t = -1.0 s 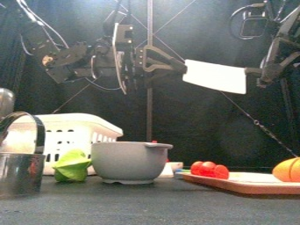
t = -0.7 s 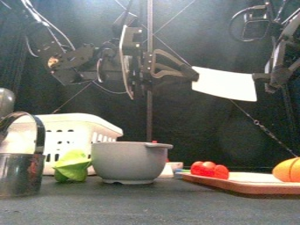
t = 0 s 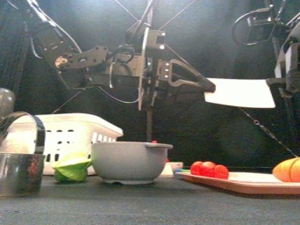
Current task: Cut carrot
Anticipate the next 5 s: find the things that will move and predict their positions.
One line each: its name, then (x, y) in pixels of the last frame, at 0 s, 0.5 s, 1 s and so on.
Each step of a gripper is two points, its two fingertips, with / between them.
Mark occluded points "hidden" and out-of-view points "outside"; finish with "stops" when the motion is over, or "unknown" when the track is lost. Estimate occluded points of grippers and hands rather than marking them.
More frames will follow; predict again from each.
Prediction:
white toy cleaver: (246, 92) (262, 109) (272, 117) (281, 130) (282, 135) (282, 138) (281, 142) (280, 147) (279, 150) (278, 152) (277, 155)
orange toy carrot tip: (283, 171) (283, 171) (283, 171) (283, 171) (283, 171) (283, 171) (283, 172) (283, 172) (277, 173) (269, 173) (264, 174)
left gripper: (215, 87)/(213, 89) (232, 105)/(230, 106) (241, 113)/(240, 115) (251, 126)/(249, 128) (252, 131)/(251, 133) (252, 134)/(250, 135) (251, 138)/(249, 140) (250, 143)/(248, 145) (249, 147)/(247, 149) (249, 151)/(246, 153) (248, 154)/(246, 155)
right gripper: (289, 90)/(284, 87) (298, 104)/(295, 101) outside outside outside outside outside outside outside outside outside

